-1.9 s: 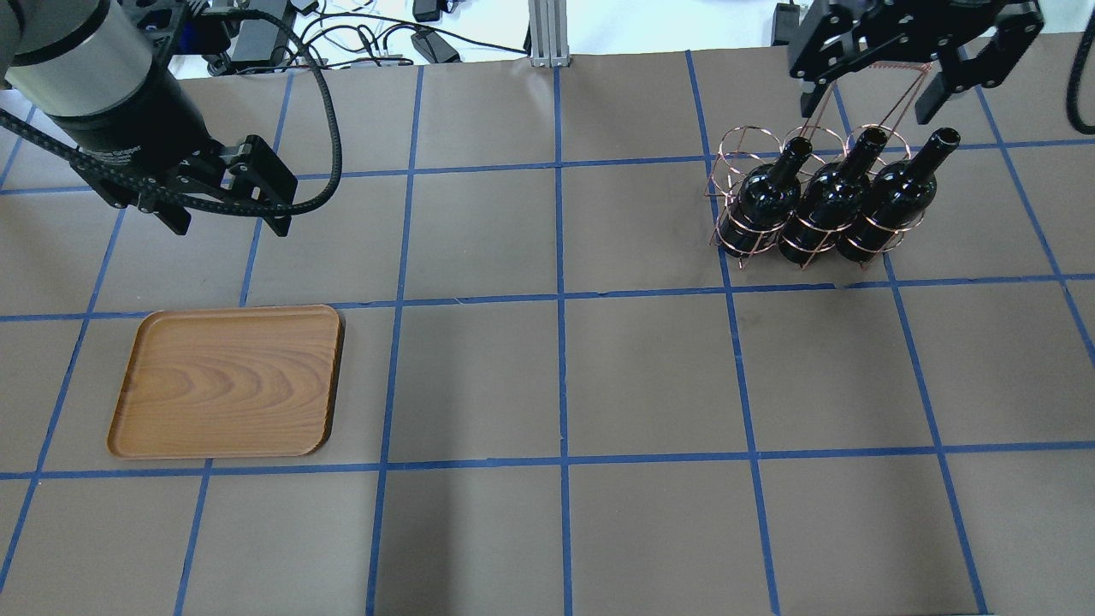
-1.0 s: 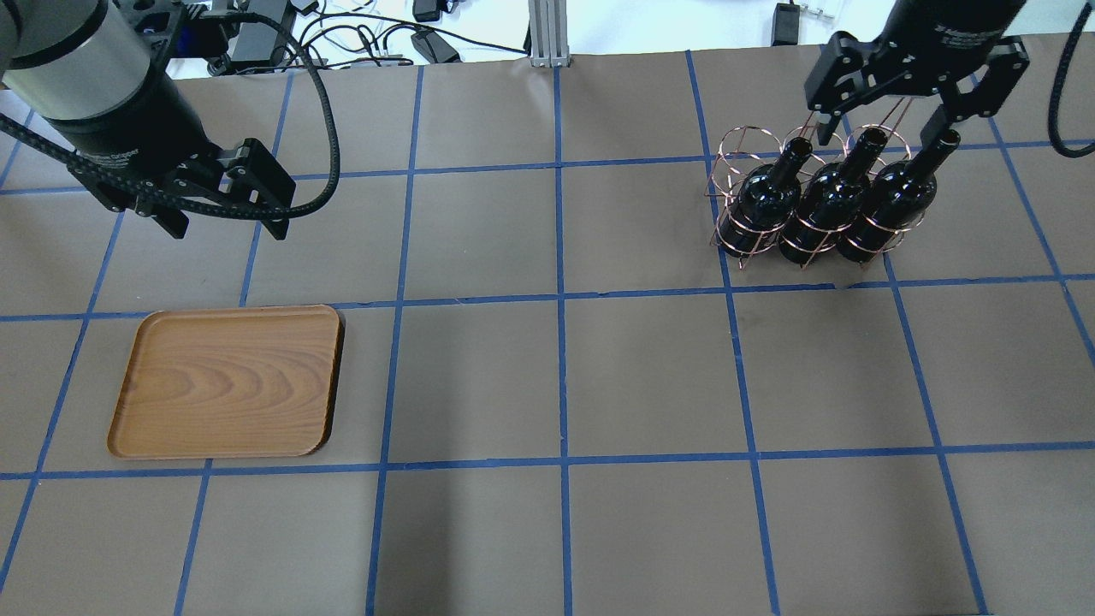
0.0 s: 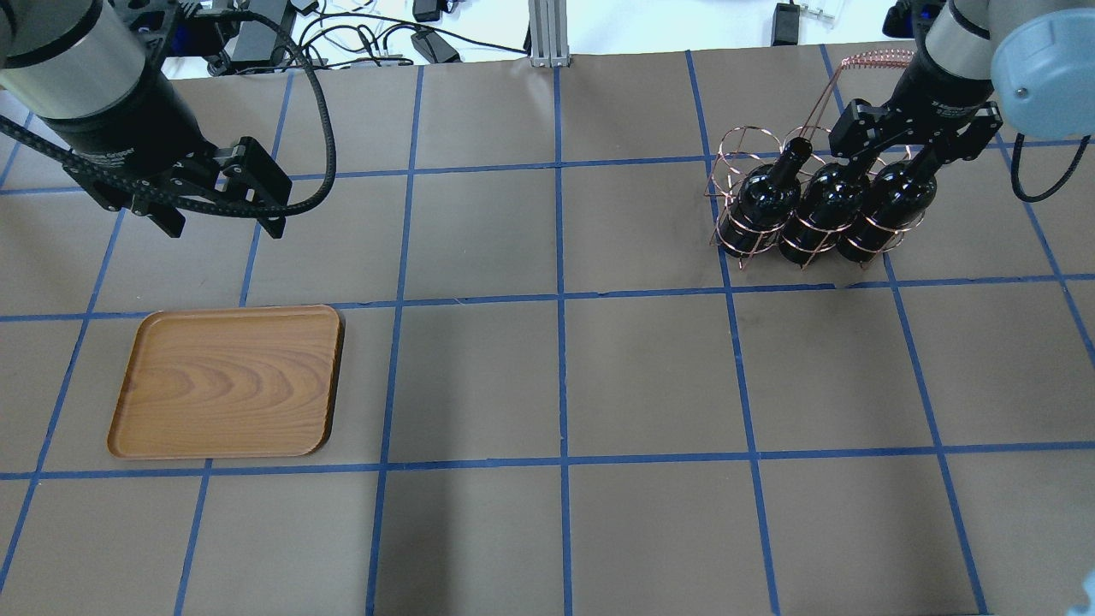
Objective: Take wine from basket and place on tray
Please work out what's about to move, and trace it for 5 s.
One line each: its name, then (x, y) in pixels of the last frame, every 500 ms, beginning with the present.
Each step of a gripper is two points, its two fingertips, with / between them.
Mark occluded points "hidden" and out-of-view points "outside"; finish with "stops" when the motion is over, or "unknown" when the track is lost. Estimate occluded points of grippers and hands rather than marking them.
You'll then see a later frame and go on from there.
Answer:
dark wine bottle: (830, 200) (830, 200) (830, 200) (831, 195) (832, 189) (816, 190) (754, 206) (692, 222) (568, 254) (494, 297) (481, 313)
robot's left gripper: (186, 229)/(278, 229) (185, 229)/(277, 229) (185, 228)/(277, 229) (186, 229)/(278, 230) (188, 228)/(280, 229) (190, 228)/(282, 229) (189, 228)/(281, 229) (180, 224)/(273, 225) (139, 220)/(233, 217) (98, 225)/(190, 221) (96, 231)/(188, 226)
robot's right gripper: (847, 174)/(922, 176) (843, 166)/(908, 168) (846, 165)/(893, 166) (850, 162)/(876, 163) (853, 151)/(879, 152) (889, 110)/(920, 111) (915, 121)/(956, 122) (714, 172)/(751, 175) (498, 231)/(527, 238) (461, 276)/(487, 283) (462, 285)/(488, 293)

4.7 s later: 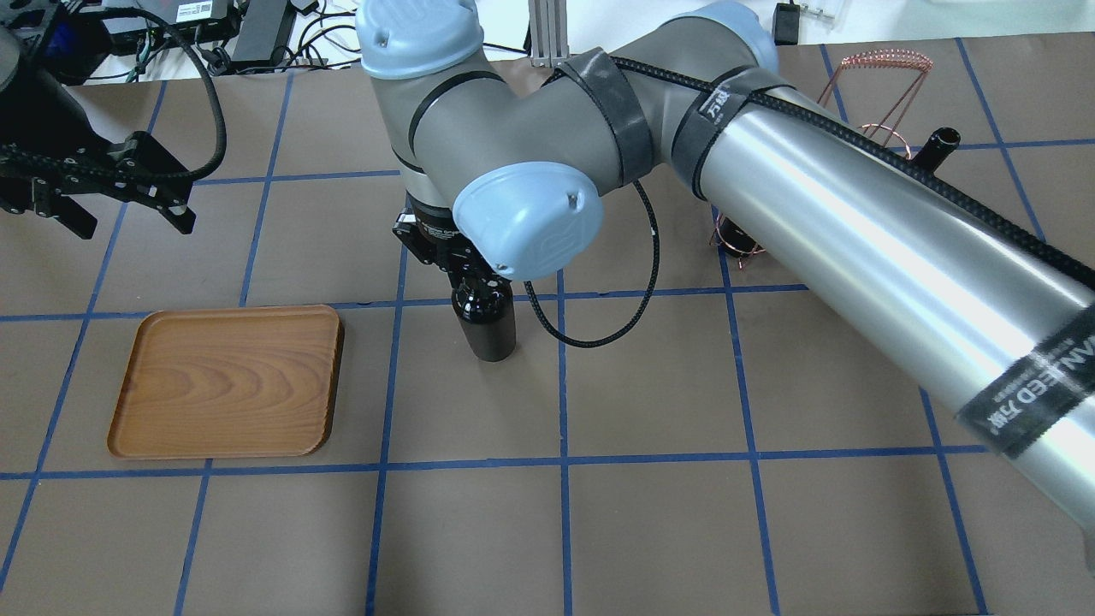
dark wine bottle: (481, 313) (481, 313) (481, 313) (481, 313) (481, 313) (481, 313) (481, 313) (481, 313) (449, 301) (410, 286) (366, 273)
robot's left gripper: (97, 229)/(189, 225) (95, 231)/(187, 225) (105, 226)/(197, 221) (200, 214)/(291, 211) (315, 215)/(403, 218) (385, 224)/(466, 231) (420, 255)/(492, 264) (430, 266)/(495, 274) (451, 275)/(480, 278) (443, 263)/(470, 266) (330, 219)/(358, 224)
robot's right gripper: (463, 283)/(488, 290) (456, 283)/(496, 294) (469, 221)/(547, 238) (628, 145)/(715, 145) (709, 140)/(802, 137) (749, 137)/(844, 135) (769, 167)/(865, 164) (793, 160)/(892, 156) (795, 162)/(894, 157) stops

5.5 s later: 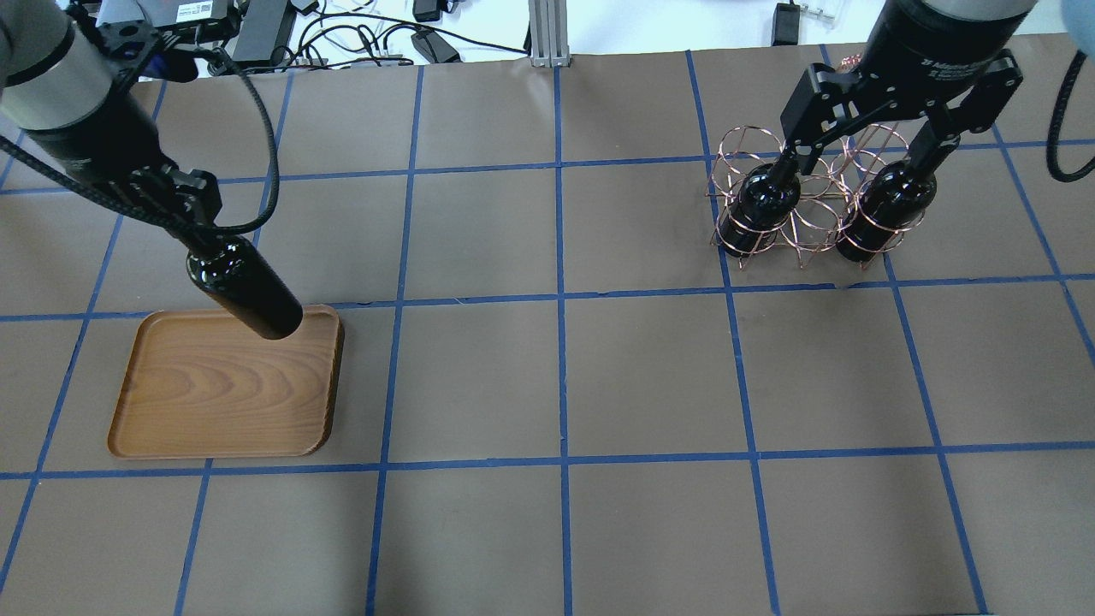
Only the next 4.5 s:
dark wine bottle: (241, 282) (179, 321) (177, 337) (179, 348) (181, 358) stops
robot's left gripper: (184, 231)/(211, 236) (113, 275)/(137, 279) (114, 295)/(137, 298) (118, 303)/(145, 307) (78, 285)/(147, 293) (84, 246)/(166, 246) (184, 230)/(272, 230) (250, 225)/(341, 230) (251, 233)/(344, 241) (250, 237)/(343, 245)
robot's right gripper: (808, 166)/(911, 159) (831, 181)/(941, 169) (857, 181)/(980, 167) (843, 180)/(962, 169) (829, 172)/(943, 162) (833, 166)/(947, 156) (832, 158)/(946, 148) (832, 154)/(944, 144) (832, 146)/(944, 136) (830, 145)/(943, 135)

